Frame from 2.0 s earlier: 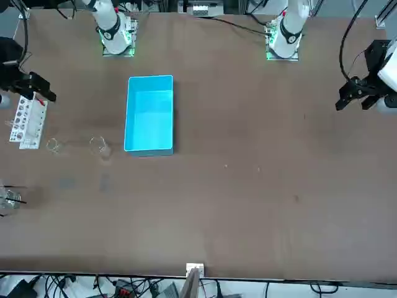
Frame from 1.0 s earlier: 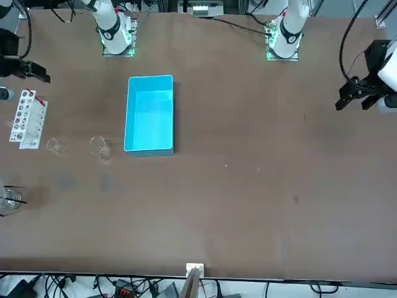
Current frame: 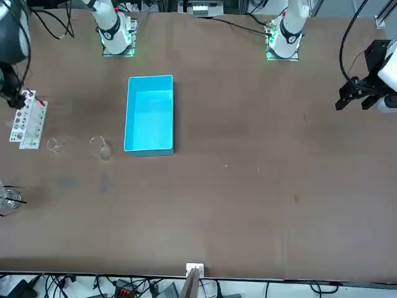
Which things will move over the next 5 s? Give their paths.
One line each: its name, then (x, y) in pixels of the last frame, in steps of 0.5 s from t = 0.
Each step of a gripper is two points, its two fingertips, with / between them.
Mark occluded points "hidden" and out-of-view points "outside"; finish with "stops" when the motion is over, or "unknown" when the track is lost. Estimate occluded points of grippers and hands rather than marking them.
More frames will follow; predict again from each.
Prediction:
left gripper: (21, 106)/(14, 103) (22, 115)/(15, 103) (21, 116)/(17, 92) (21, 112)/(25, 91) (23, 115)/(27, 95) (18, 120)/(22, 100) (17, 120)/(21, 101) (17, 117)/(20, 103) (18, 116)/(19, 104) stops

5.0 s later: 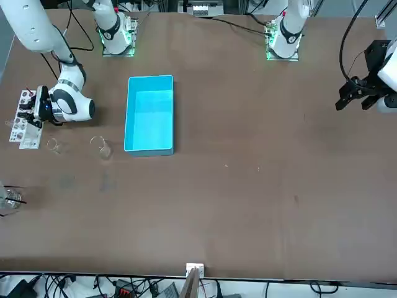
clear glass rod: (29, 114) (29, 114) (29, 114) (29, 114) (27, 114) (24, 112) (17, 110) hidden hidden hidden hidden
left gripper: (18, 115)/(20, 106) (18, 114)/(20, 107) (18, 113)/(20, 108) (19, 112)/(19, 109) (17, 112)/(18, 108) (13, 110)/(14, 106) (6, 107)/(7, 103) (0, 103)/(0, 99) (0, 94)/(0, 90) (2, 78)/(3, 74) (31, 91)/(31, 87)

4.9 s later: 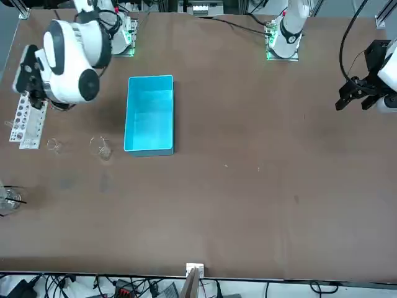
left gripper: (22, 81)/(23, 78) (56, 119)/(56, 115) (68, 129)/(68, 126) (71, 132)/(72, 129) (74, 135)/(75, 132) (78, 137)/(79, 134) (83, 140)/(84, 135) (85, 144)/(88, 132) (84, 146)/(89, 130) (82, 147)/(86, 128) (72, 144)/(72, 122)

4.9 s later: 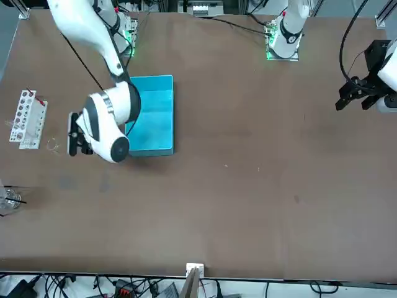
left gripper: (76, 146)/(77, 124) (62, 139)/(57, 117) (47, 135)/(40, 114) (36, 129)/(34, 108) (33, 119)/(35, 98) (31, 111)/(35, 90) (29, 106)/(35, 85) (27, 103)/(32, 83) (23, 99)/(29, 80) stops

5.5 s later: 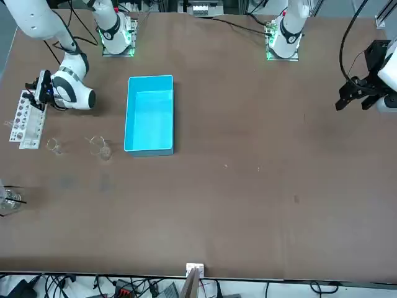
left gripper: (23, 95)/(25, 85) (24, 94)/(25, 87) (24, 92)/(25, 88) (23, 91)/(24, 88) (21, 91)/(22, 87) (17, 89)/(18, 86) (14, 88)/(16, 84) (13, 86)/(14, 83) (11, 84)/(12, 81) (5, 81)/(6, 77) (0, 79)/(1, 75)

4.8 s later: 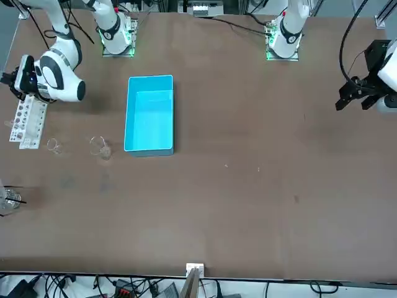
left gripper: (1, 79)/(2, 75) (1, 84)/(1, 80) (7, 107)/(8, 103) (15, 132)/(17, 128) (21, 134)/(23, 130) (25, 133)/(27, 129) (29, 132)/(30, 129) (30, 133)/(31, 129) (29, 137)/(34, 124) (29, 139)/(34, 122) (24, 139)/(30, 119)

